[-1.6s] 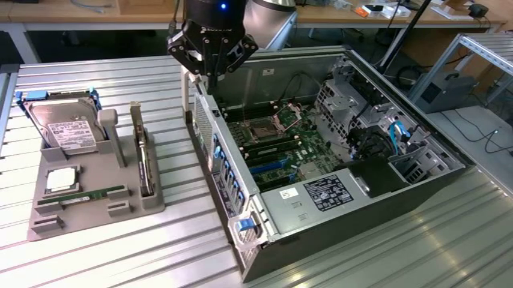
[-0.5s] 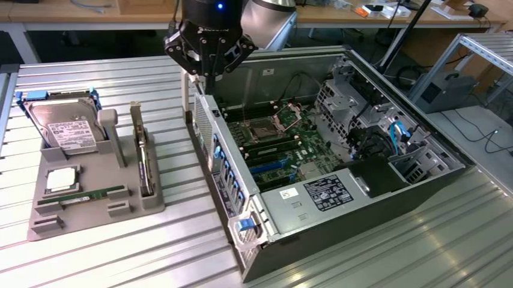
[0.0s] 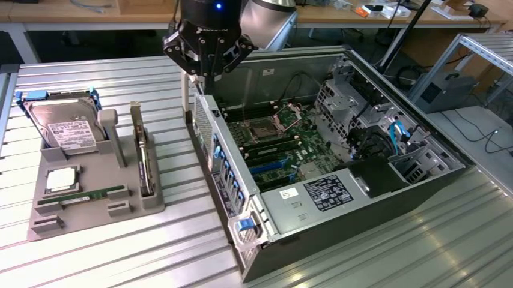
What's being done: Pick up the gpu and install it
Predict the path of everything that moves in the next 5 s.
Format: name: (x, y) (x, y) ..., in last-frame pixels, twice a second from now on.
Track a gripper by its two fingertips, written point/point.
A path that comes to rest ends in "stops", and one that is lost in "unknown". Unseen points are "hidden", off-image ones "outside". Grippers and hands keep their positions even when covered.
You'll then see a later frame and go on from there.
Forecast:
gripper: (262, 86)/(262, 86) (260, 86)/(260, 86) (259, 86)/(259, 86) (258, 86)/(258, 86) (257, 86)/(257, 86) (256, 86)/(256, 86) (255, 87)/(255, 87) (254, 87)/(254, 87) stops

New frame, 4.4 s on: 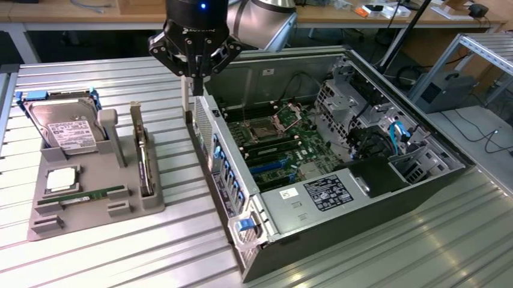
gripper: (252, 87)/(252, 87) (251, 87)/(251, 87) (250, 87)/(250, 87) (249, 87)/(249, 87) (247, 87)/(247, 87) (245, 87)/(245, 87) (244, 87)/(244, 87) (242, 88)/(242, 88) (241, 88)/(240, 88) (237, 88)/(237, 88) (234, 88)/(234, 88)

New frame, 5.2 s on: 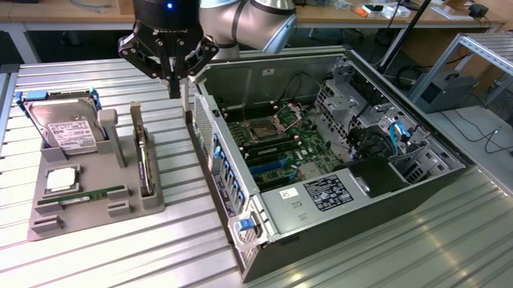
gripper: (233, 88)/(233, 88) (229, 89)/(229, 89) (221, 89)/(221, 89) (219, 89)/(219, 89) (219, 89)/(219, 89) (223, 89)/(215, 90) (230, 88)/(207, 89) (229, 89)/(207, 90) (228, 90)/(206, 91) (225, 91)/(202, 92) (221, 92)/(198, 93)

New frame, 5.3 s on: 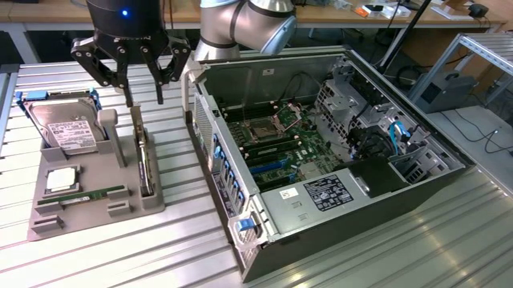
gripper: (219, 93)/(196, 94) (215, 94)/(192, 94) (212, 94)/(189, 95) (209, 95)/(186, 96) (205, 96)/(182, 97) (202, 96)/(178, 97) (198, 97)/(175, 98) (196, 98)/(172, 99) stops

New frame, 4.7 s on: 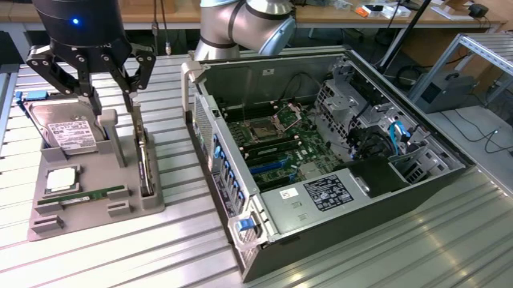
gripper: (192, 99)/(169, 100) (192, 99)/(168, 100) (191, 99)/(167, 100) (190, 100)/(166, 101) (189, 100)/(165, 101) (188, 100)/(165, 102) (188, 101)/(164, 102) (187, 103)/(164, 104) (187, 105)/(163, 106) (187, 107)/(164, 108) (192, 110)/(169, 111)

